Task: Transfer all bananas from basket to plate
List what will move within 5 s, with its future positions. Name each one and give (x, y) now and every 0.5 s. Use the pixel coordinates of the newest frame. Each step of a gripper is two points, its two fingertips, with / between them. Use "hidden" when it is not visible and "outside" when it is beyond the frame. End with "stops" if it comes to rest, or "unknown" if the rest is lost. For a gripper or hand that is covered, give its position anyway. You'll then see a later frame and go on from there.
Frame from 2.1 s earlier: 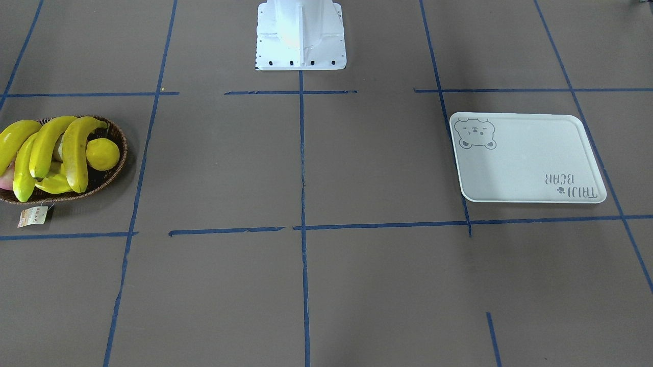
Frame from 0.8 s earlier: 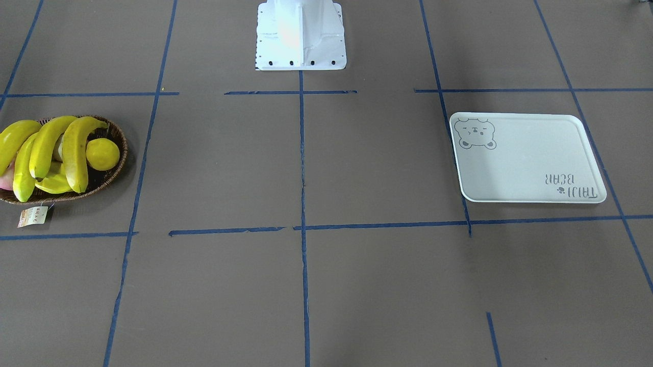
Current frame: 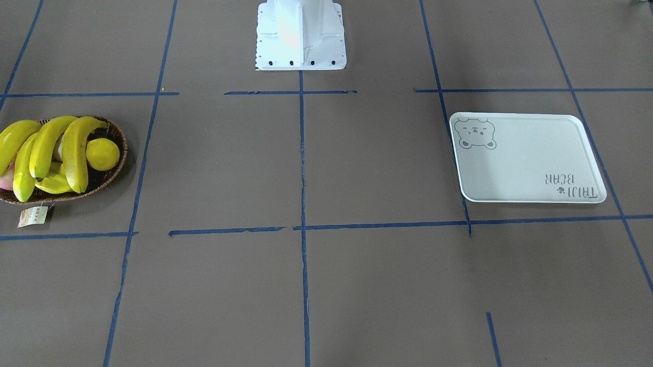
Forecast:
short yellow banana: (12, 143) (12, 143) (12, 143) (12, 143) (12, 143) (12, 143) (12, 143) (12, 143) (10, 132) (8, 121) (26, 118)
robot's right gripper: outside outside outside outside outside (16, 130)/outside (27, 130)/outside (29, 131)/outside (24, 134)/(7, 136) (12, 128)/outside outside

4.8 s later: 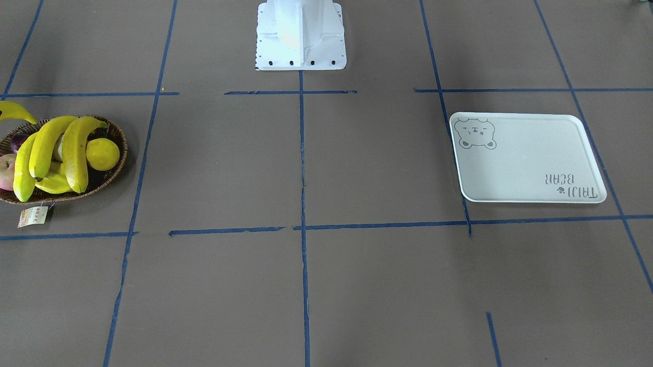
short yellow banana: (7, 115) (47, 121) (87, 126) (127, 132) (191, 125) (256, 117) (278, 106) (298, 96) (309, 93) stops
robot's left gripper: outside outside outside outside/(642, 133) (588, 158)/(558, 152) (497, 150)/(473, 142) (406, 123)/(381, 111) (362, 113)/(335, 99) (327, 104)/(298, 88) (318, 102)/(290, 86) (312, 104)/(294, 95)
robot's right gripper: (2, 116)/outside outside (26, 94)/(9, 98) (138, 114)/(120, 119) (221, 117)/(205, 122) (270, 101)/(256, 108) (297, 86)/(283, 94) (311, 78)/(298, 87) (323, 75)/(310, 84) stops

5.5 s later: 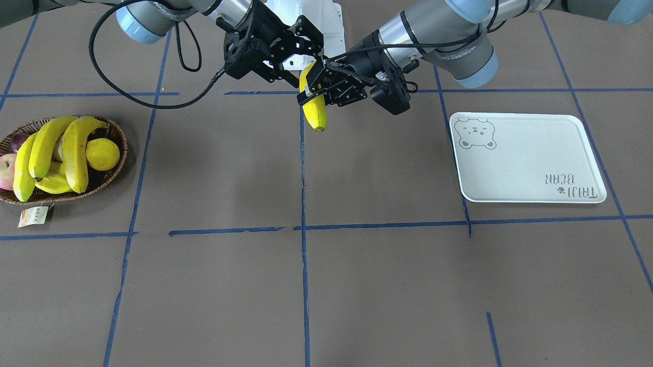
short yellow banana: (313, 96) (347, 120) (394, 138) (468, 144) (542, 150) (562, 154) (567, 157) stops
robot's left gripper: (311, 107)/(300, 101) (323, 121)/(312, 116) (405, 160)/(394, 160) (518, 164)/(508, 166) (556, 164)/(547, 168) (568, 166)/(559, 170) (574, 168)/(564, 172) (591, 165)/(565, 175) (585, 165)/(558, 172) (576, 165)/(550, 172) (555, 164)/(529, 171)
robot's right gripper: (328, 66)/(302, 84) (328, 55)/(296, 78) (306, 55)/(275, 78) (280, 79)/(248, 98) (267, 91)/(236, 107) (265, 94)/(234, 110) (265, 94)/(234, 110) (245, 103)/(214, 117) (176, 119)/(145, 128) (119, 114)/(85, 121) (103, 116)/(67, 121)

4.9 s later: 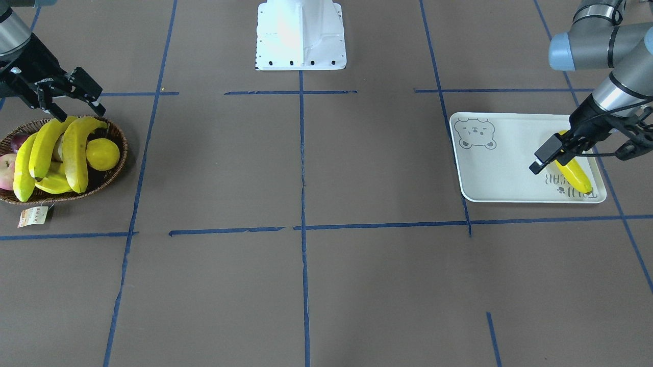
long yellow banana: (78, 151) (78, 151) (78, 151) (78, 151) (81, 149) (103, 144) (136, 137) (213, 125) (272, 100) (299, 88) (303, 86)
robot's left gripper: (559, 164)/(533, 171) (550, 164)/(524, 171) (548, 164)/(522, 171) (547, 163)/(522, 170) (547, 163)/(522, 170) (546, 163)/(520, 169) (506, 161)/(480, 167) (438, 145)/(418, 147) (384, 129)/(362, 130) (345, 111)/(319, 108) (321, 98)/(294, 92)
robot's right gripper: (104, 114)/(69, 120) (98, 124)/(63, 127) (96, 130)/(62, 131) (101, 132)/(69, 134) (98, 133)/(84, 134) (95, 116)/(81, 119) (152, 113)/(138, 119) (235, 102)/(222, 107) (298, 74)/(285, 81) (311, 64)/(298, 72) (315, 59)/(303, 68)

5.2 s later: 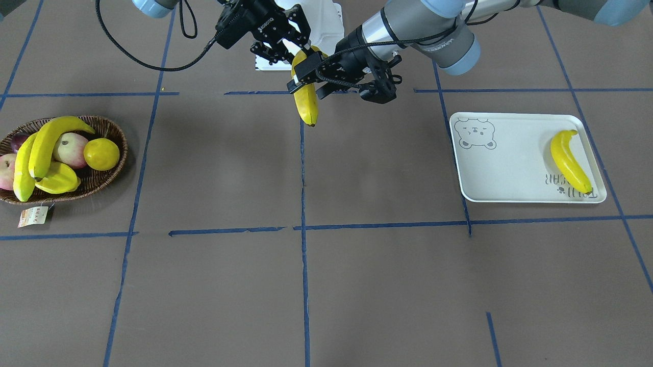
long yellow banana: (305, 85) (311, 88) (317, 92) (356, 104) (431, 125) (507, 146) (530, 153) (537, 155) (540, 156) (539, 160) (538, 163)
robot's left gripper: (318, 95)/(291, 89) (307, 92)/(293, 89) (307, 93)/(298, 91) (342, 122)/(332, 121) (435, 150)/(425, 151) (505, 156)/(495, 158) (529, 164)/(520, 167) (538, 167)/(529, 170) (540, 165)/(530, 169) (562, 159)/(535, 166) (562, 155)/(532, 159)
robot's right gripper: (316, 59)/(304, 68) (316, 59)/(303, 67) (319, 52)/(295, 68) (316, 43)/(287, 65) (306, 53)/(276, 73) (299, 62)/(269, 80) (297, 64)/(267, 83) (297, 64)/(267, 82) (298, 64)/(268, 82) (291, 68)/(261, 85) (252, 94)/(220, 107)

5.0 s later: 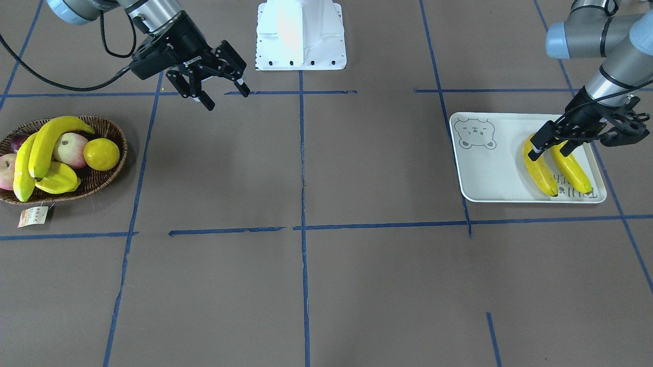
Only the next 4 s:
robot's left gripper: (561, 155)/(531, 158) (537, 151)/(507, 152) (486, 146)/(457, 144) (467, 144)/(438, 142) stops
robot's right gripper: (246, 96)/(214, 108) (185, 106)/(153, 116) (121, 109)/(91, 118) (77, 115)/(46, 118) (63, 125)/(31, 124) (65, 127)/(34, 126) (69, 130)/(42, 129) (67, 131)/(51, 131) (61, 126)/(50, 126)

